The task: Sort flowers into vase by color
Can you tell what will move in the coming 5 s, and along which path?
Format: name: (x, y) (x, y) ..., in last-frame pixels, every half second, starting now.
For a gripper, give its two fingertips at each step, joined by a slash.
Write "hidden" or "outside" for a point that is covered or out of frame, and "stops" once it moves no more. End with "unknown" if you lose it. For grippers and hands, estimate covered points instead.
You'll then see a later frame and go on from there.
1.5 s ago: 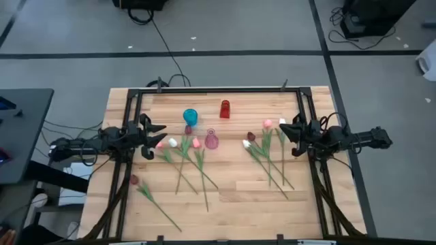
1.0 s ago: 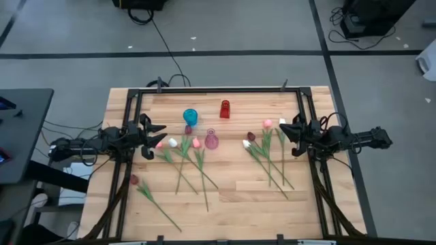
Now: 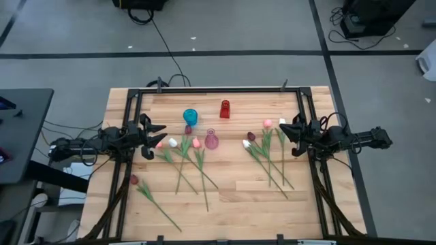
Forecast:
robot's left gripper: (166, 127)/(167, 134) (166, 127)/(167, 134) (166, 127)/(167, 134) (165, 127)/(165, 133) (164, 125)/(163, 130) (161, 121)/(160, 127) (169, 122)/(170, 128) (180, 122)/(181, 129) (183, 127)/(185, 133) (189, 129)/(190, 136) (188, 127)/(190, 135)
robot's right gripper: (280, 126)/(280, 125) (280, 126)/(280, 125) (280, 126)/(280, 125) (280, 126)/(280, 125) (285, 122)/(285, 121) (287, 123)/(286, 122) (274, 124)/(274, 123) (267, 132)/(267, 131) (278, 146)/(279, 145) (270, 145)/(275, 141) (269, 153)/(273, 148)

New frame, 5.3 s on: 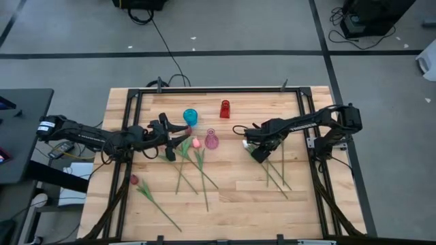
pink tulip: (267, 149) (267, 149) (259, 141) (257, 142) (255, 144) (253, 143) (253, 142) (250, 137) (240, 125) (229, 113) (230, 102)
dark purple tulip: (268, 159) (267, 159) (267, 159) (267, 159) (267, 159) (265, 155) (262, 148) (261, 145) (247, 135) (227, 118) (225, 105)
robot's right gripper: (266, 153)/(270, 149) (267, 153)/(269, 151) (270, 145)/(270, 145) (256, 140)/(256, 140) (259, 151)/(261, 147) (256, 149)/(258, 146) (255, 148)/(257, 146) (255, 141)/(256, 140) (237, 131)/(237, 131) (229, 104)/(229, 103) (230, 97)/(230, 96)

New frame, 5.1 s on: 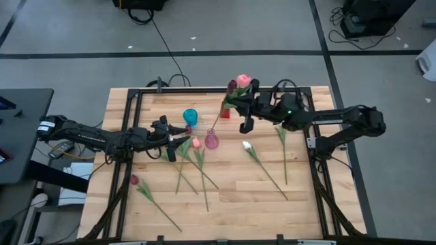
pink tulip: (230, 99) (225, 101) (212, 114) (212, 119) (214, 119) (223, 107) (233, 86) (229, 82) (225, 89) (222, 93) (218, 96)
dark purple tulip: (225, 102) (221, 106) (211, 120) (209, 120) stops
robot's right gripper: (227, 98)/(227, 97) (221, 101)/(221, 100) (208, 118)/(208, 117) (209, 123)/(210, 120) (212, 118)/(212, 117) (222, 115)/(222, 115) (229, 87)/(230, 86) (226, 83)/(227, 82) (222, 90)/(223, 89) (228, 99)/(232, 93) (251, 137)/(254, 132)

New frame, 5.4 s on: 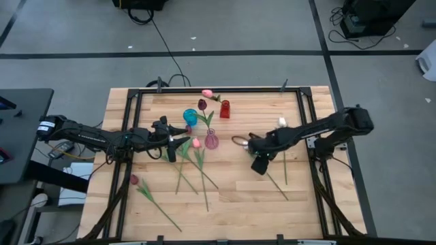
white tulip: (263, 167) (263, 168) (263, 167) (261, 163) (251, 162) (238, 162) (236, 155) (238, 155) (239, 154) (239, 153) (236, 150)
robot's left gripper: (188, 130)/(190, 137) (188, 130)/(190, 137) (188, 129)/(190, 136) (189, 133)/(191, 140) (190, 137)/(191, 144) (192, 167)/(189, 175) (210, 160)/(209, 168) (223, 161)/(223, 169) (230, 155)/(231, 163) (232, 154)/(233, 161) (233, 155)/(233, 156)
robot's right gripper: (259, 164)/(262, 159) (262, 169)/(264, 164) (262, 170)/(265, 165) (262, 164)/(262, 164) (253, 166)/(253, 166) (239, 166)/(239, 166) (234, 161)/(234, 161) (234, 159)/(234, 159) (233, 159)/(233, 159) stops

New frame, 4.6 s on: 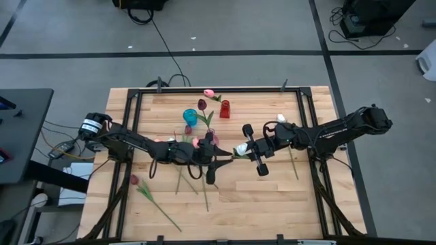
white tulip: (238, 153) (236, 149) (214, 143) (192, 122) (186, 104) (187, 93) (190, 93) (194, 99) stops
robot's left gripper: (232, 153)/(233, 159) (233, 156)/(233, 156) (221, 153)/(221, 153) (191, 127)/(191, 127) (188, 105)/(188, 105) (187, 99)/(187, 99) (193, 106)/(194, 106) (189, 109)/(191, 112) (183, 105)/(187, 110) (179, 112)/(184, 117) (183, 125)/(187, 131)
robot's right gripper: (233, 158)/(233, 158) (232, 157)/(232, 155) (237, 160)/(234, 152) (236, 159)/(234, 152) (235, 159)/(233, 152) (235, 159)/(233, 152) (235, 159)/(233, 152) (235, 157)/(233, 150) (234, 156)/(233, 149) (239, 152)/(238, 145) (250, 142)/(253, 137)

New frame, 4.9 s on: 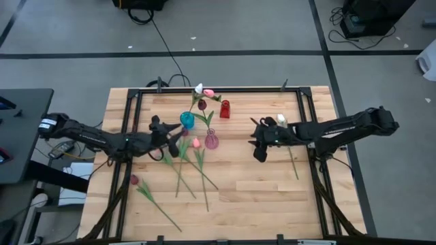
white tulip: (287, 143) (287, 143) (287, 143) (287, 143) (284, 142) (253, 139) (222, 148) (215, 148) (208, 149) (201, 147) (198, 144)
robot's left gripper: (182, 124)/(186, 130) (185, 131)/(188, 137) (185, 129)/(188, 136) (185, 129)/(188, 135) (185, 129)/(188, 135) (185, 129)/(188, 135) (194, 143)/(194, 151) (206, 145)/(206, 153) (206, 148)/(207, 155) (206, 146)/(207, 154) (207, 144)/(207, 151)
robot's right gripper: (249, 142)/(251, 136) (264, 142)/(268, 139) (286, 144)/(291, 140) (287, 145)/(290, 142) (285, 144)/(285, 144) (256, 147)/(256, 147) (224, 155)/(224, 155) (206, 152)/(206, 152) (205, 153)/(205, 153) (205, 148)/(205, 147) (202, 146)/(202, 146)

